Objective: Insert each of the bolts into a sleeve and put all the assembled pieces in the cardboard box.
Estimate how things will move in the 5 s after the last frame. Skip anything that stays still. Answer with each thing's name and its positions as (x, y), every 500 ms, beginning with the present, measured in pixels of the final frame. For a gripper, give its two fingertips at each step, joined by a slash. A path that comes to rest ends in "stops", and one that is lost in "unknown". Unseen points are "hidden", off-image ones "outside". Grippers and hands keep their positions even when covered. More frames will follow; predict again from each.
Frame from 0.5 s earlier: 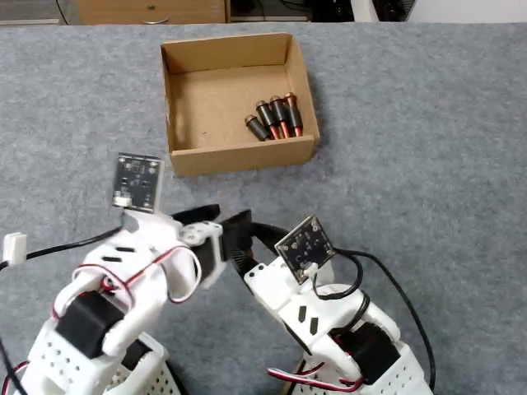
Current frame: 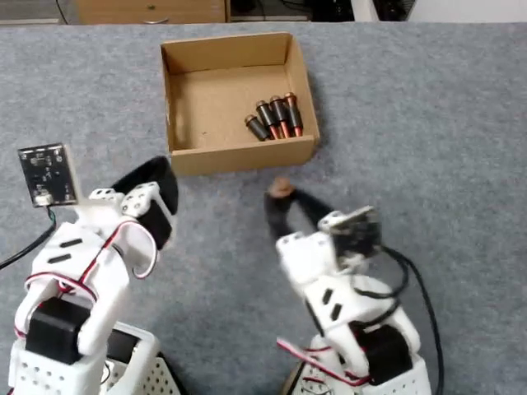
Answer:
copper bolt in black sleeve: (280, 196) (280, 128) (280, 60) hidden (236, 135) (222, 146) (220, 151) stops
left gripper: (161, 158)/(167, 161) (150, 198)/(156, 201) (138, 239)/(144, 240) (140, 256)/(145, 259) (139, 264)/(145, 267) (138, 265)/(144, 267) (133, 272)/(139, 273) stops
right gripper: (269, 197)/(290, 192) (268, 132)/(290, 127) (267, 67)/(290, 62) (250, 106)/(268, 102) (238, 124)/(257, 120) (236, 102)/(270, 92) (263, 58)/(311, 34) (371, 209)/(420, 200) (347, 236)/(378, 235) (335, 248)/(345, 246) (327, 267)/(335, 267)

